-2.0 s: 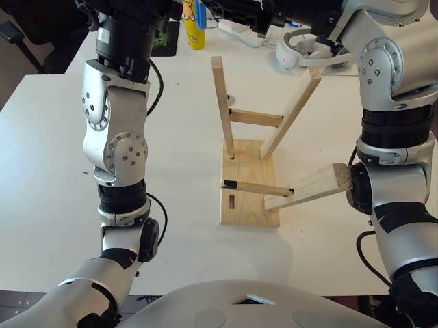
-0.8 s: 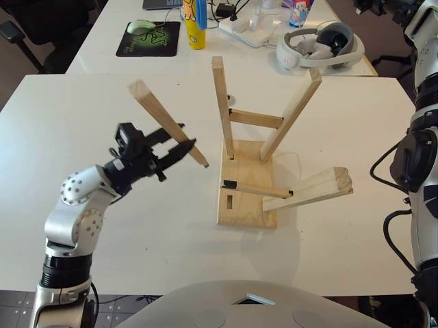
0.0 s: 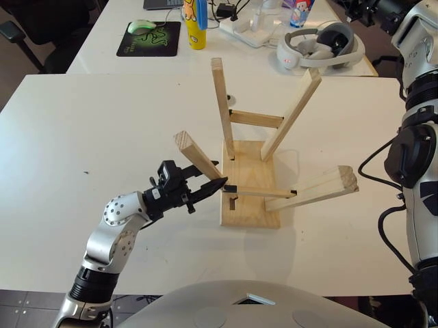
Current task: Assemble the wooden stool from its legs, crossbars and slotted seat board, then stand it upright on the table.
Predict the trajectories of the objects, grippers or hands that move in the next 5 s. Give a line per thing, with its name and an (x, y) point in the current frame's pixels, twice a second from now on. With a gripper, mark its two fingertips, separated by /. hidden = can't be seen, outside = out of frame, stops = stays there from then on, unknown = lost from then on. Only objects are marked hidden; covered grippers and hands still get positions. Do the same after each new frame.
wooden stool leg: (205, 164) (194, 187) (200, 193) (202, 193) (203, 188) (209, 188) (210, 187) (211, 185) stops
left gripper: (219, 163)/(229, 178) (208, 178)/(217, 195) (216, 186)/(224, 205) (220, 188)/(226, 208) (220, 184)/(224, 204) (225, 184)/(229, 204) stops
right gripper: (322, 0)/(315, 0) (325, 0)/(318, 0) (326, 0)/(320, 0) (327, 0)/(320, 0) (327, 0)/(320, 0) (325, 0)/(318, 0) (331, 3)/(322, 6) (336, 5)/(326, 12) (342, 8)/(329, 18) (297, 78)/(294, 89) (253, 148)/(260, 160)

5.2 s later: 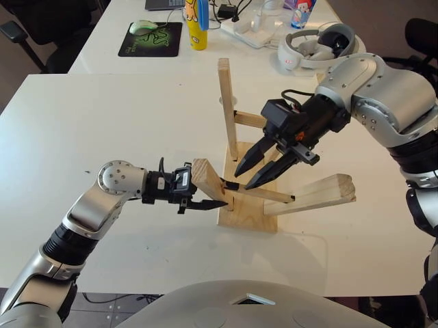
wooden stool leg: (212, 184) (214, 181) (215, 178) (216, 176) (217, 177) (219, 178) (220, 177) (220, 176) (220, 176) (222, 176) (227, 174)
wooden stool frame with slotted seat board: (266, 163) (269, 163) (271, 160) (272, 158) (274, 159) (276, 161) (277, 162) (277, 161) (278, 161) (281, 161) (286, 159)
wooden crossbar with black-taped ends: (259, 192) (262, 192) (263, 188) (263, 187) (265, 188) (266, 190) (266, 190) (267, 189) (268, 190) (270, 191) (276, 190)
left gripper: (227, 183)/(229, 204) (229, 181)/(230, 202) (230, 177)/(231, 198) (231, 175)/(231, 195) (233, 176)/(233, 197) (234, 177)/(234, 198) (235, 177)/(234, 197) (235, 176)/(234, 196) (236, 176)/(235, 197) (239, 176)/(237, 196) (244, 174)/(241, 194)
right gripper: (235, 176)/(246, 189) (240, 193)/(245, 198) (230, 185)/(232, 187) (225, 173)/(227, 176) (231, 177)/(234, 179) (233, 181)/(235, 183) (232, 178)/(235, 180) (233, 173)/(235, 175) (233, 182)/(237, 184) (238, 184)/(242, 187) (244, 183)/(247, 185)

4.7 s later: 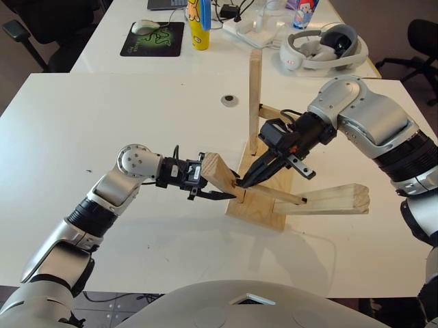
wooden stool leg: (222, 177) (231, 172) (229, 167) (227, 163) (235, 168) (232, 164) (231, 163) (230, 162) stops
wooden stool frame with slotted seat board: (282, 161) (289, 158) (286, 149) (283, 139) (301, 140) (291, 140) (288, 138) (286, 138) (285, 137) (282, 136) (280, 134)
wooden crossbar with black-taped ends: (272, 192) (279, 189) (276, 181) (274, 174) (286, 183) (280, 177) (278, 175) (276, 174) (275, 174) stops
left gripper: (240, 177)/(237, 197) (248, 172)/(244, 192) (245, 167)/(242, 187) (243, 162)/(241, 182) (255, 165)/(249, 184) (249, 164)/(244, 183) (247, 163)/(243, 183) (245, 162)/(242, 181) stops
right gripper: (239, 185)/(243, 187) (247, 181)/(250, 183) (246, 189)/(249, 191) (246, 197)/(248, 200) (259, 215)/(262, 217) (237, 193)/(239, 195) (236, 196)/(239, 198) (235, 195)/(238, 197) (228, 155)/(231, 158) (229, 143)/(231, 146) (231, 139)/(233, 142)

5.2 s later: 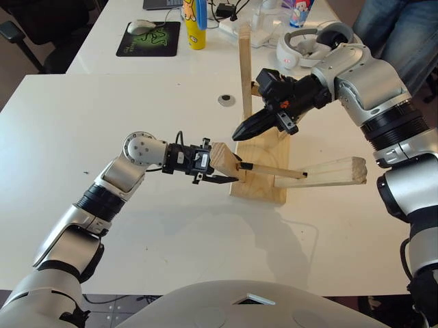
wooden stool leg: (227, 162) (235, 178) (231, 171) (230, 169) (226, 162) (225, 158) (224, 170) (220, 188) (218, 189) (220, 181) (239, 156)
wooden stool frame with slotted seat board: (279, 134) (298, 148) (291, 143) (287, 140) (275, 133) (273, 129) (276, 146) (278, 173) (277, 173) (278, 169) (297, 165)
wooden crossbar with black-taped ends: (273, 170) (282, 191) (278, 182) (276, 180) (270, 171) (267, 167) (268, 181) (268, 204) (264, 204) (265, 199) (276, 184)
left gripper: (242, 161)/(240, 180) (252, 174)/(246, 193) (248, 169)/(243, 189) (247, 166)/(242, 186) (241, 160)/(239, 179) (239, 157)/(237, 176) (239, 170)/(236, 190) (236, 191)/(233, 212) (233, 191)/(231, 210) (211, 186)/(216, 213) (179, 177)/(190, 200)
right gripper: (232, 138)/(234, 141) (255, 180)/(258, 182) (243, 174)/(246, 176) (244, 166)/(247, 169) (239, 167)/(242, 170) (222, 127)/(224, 130) (263, 66)/(266, 67) (347, 11)/(351, 11) (370, 2)/(374, 1) (363, 3)/(368, 2) (431, 51)/(436, 52)

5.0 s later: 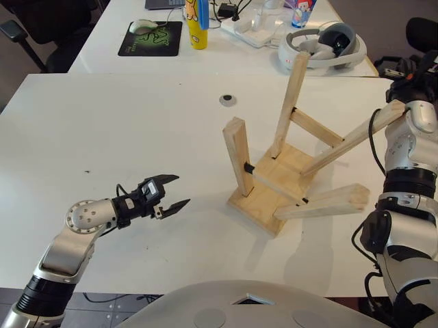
wooden stool leg: (239, 156) (231, 153) (225, 150) (222, 150) (214, 158) (197, 178) (204, 161) (201, 149) stops
wooden stool frame with slotted seat board: (297, 165) (290, 163) (285, 162) (281, 160) (264, 153) (232, 145) (237, 134) (240, 128) (239, 128) stops
wooden crossbar with black-taped ends: (276, 184) (266, 181) (259, 178) (257, 177) (253, 175) (238, 175) (242, 159) (240, 152) stops
left gripper: (179, 177)/(190, 200) (184, 178)/(196, 200) (187, 178)/(200, 200) (188, 178)/(200, 200) (191, 179)/(203, 201) (192, 177)/(207, 198) (193, 161)/(209, 179) (166, 137)/(187, 149) (163, 0)/(175, 0) (213, 10)/(220, 12) (231, 67)/(236, 69)
right gripper: (431, 51)/(436, 52) outside (407, 48)/(411, 46) (316, 174)/(316, 176) (284, 154)/(284, 156) (242, 127)/(241, 129) (246, 122)/(245, 124) (255, 114)/(254, 116) (257, 117)/(256, 119) stops

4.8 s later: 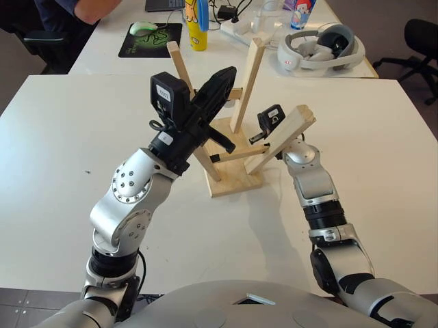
wooden stool leg: (201, 150) (199, 151) (200, 152) (202, 152) (203, 152) (202, 152) (203, 152) (202, 152) (191, 152) (180, 152) (173, 152)
wooden stool frame with slotted seat board: (237, 128) (235, 127) (234, 127) (233, 127) (233, 127) (233, 127) (234, 127) (233, 127) (226, 128) (218, 130) (214, 131)
wooden crossbar with black-taped ends: (240, 153) (239, 153) (238, 152) (239, 150) (240, 150) (239, 150) (240, 150) (239, 150) (229, 153) (220, 156) (214, 158)
left gripper: (231, 66)/(236, 68) (230, 68)/(235, 70) (212, 42)/(218, 43) (160, 28)/(166, 29) (121, 70)/(126, 72) outside (163, 1)/(168, 3) (116, 61)/(121, 63) (151, 112)/(155, 114) (186, 163)/(188, 165) (207, 194)/(208, 196)
right gripper: (259, 115)/(258, 118) (261, 117)/(259, 119) (262, 118)/(261, 120) (287, 100)/(286, 102) (319, 78)/(316, 79) (305, 90)/(302, 91) (305, 89)/(302, 90) (299, 107)/(297, 109) (285, 132)/(283, 134) (270, 158)/(270, 160) (261, 173)/(261, 175)

